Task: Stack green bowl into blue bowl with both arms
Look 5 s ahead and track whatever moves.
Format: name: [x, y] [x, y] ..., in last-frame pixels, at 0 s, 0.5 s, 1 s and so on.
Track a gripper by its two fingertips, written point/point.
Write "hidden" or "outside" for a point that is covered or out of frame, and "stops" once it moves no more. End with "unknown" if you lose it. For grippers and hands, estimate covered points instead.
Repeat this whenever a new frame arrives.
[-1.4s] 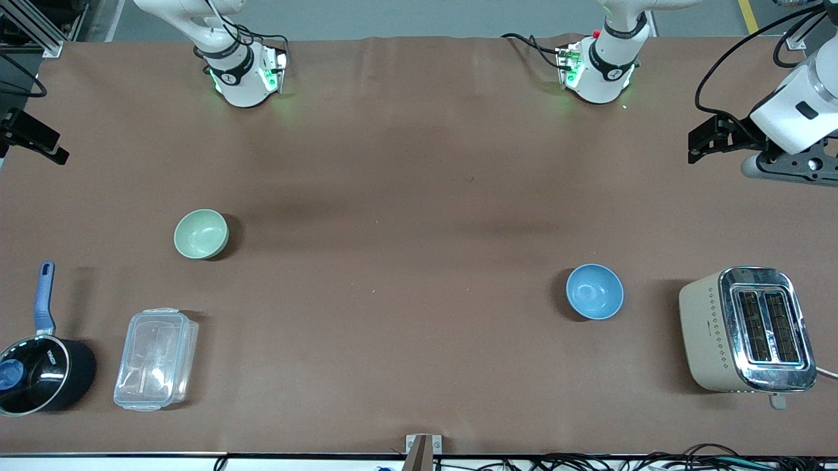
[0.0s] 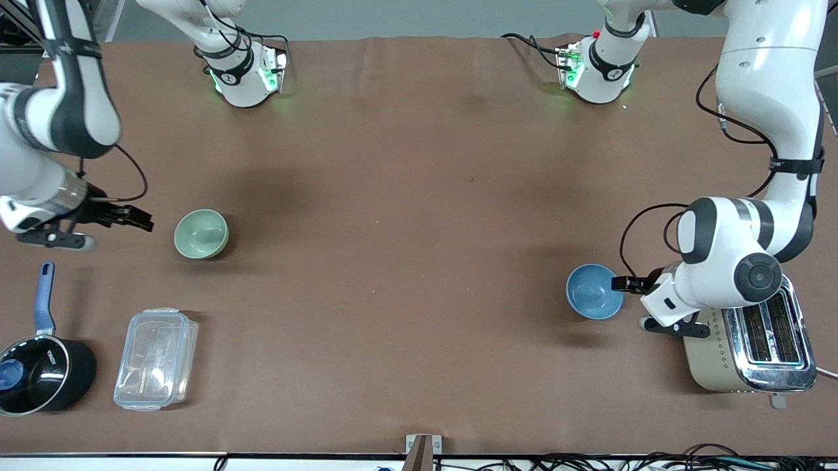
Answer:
green bowl: [202, 234] [202, 234] [201, 235] [196, 245] [189, 246] [219, 247] [319, 245] [392, 244] [406, 240] [420, 237] [422, 238]
blue bowl: [594, 292] [593, 291] [584, 287] [539, 280] [467, 253] [421, 237] stops
robot's left gripper: [616, 287]/[653, 292] [611, 286]/[630, 288] [611, 292]/[612, 292] [559, 281]/[561, 281] [462, 236]/[464, 236] [441, 233]/[444, 232] [459, 261]/[490, 255] [565, 273]/[613, 269] [656, 219]/[713, 222] [706, 156]/[767, 160] [710, 153]/[770, 156]
robot's right gripper: [111, 224]/[149, 228] [154, 234]/[186, 238] [167, 239]/[185, 241] [169, 243]/[171, 243] [136, 242]/[138, 242] [193, 245]/[195, 245] [291, 240]/[293, 240] [380, 233]/[382, 234] [387, 236]/[389, 236] [396, 228]/[398, 228] [393, 230]/[398, 232]

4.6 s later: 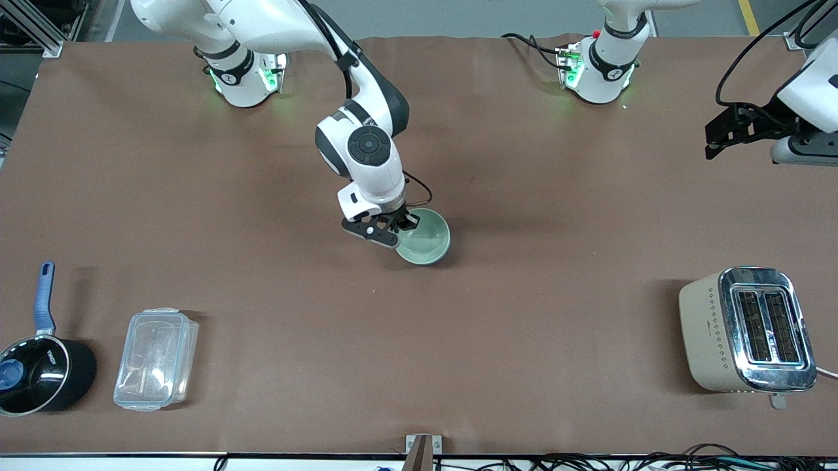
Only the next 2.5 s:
robot's right gripper: [395, 228]/[397, 229] [391, 230]/[399, 233] [346, 226]/[379, 241] [200, 211]/[241, 231] [33, 158]/[85, 176] [8, 163]/[63, 175]

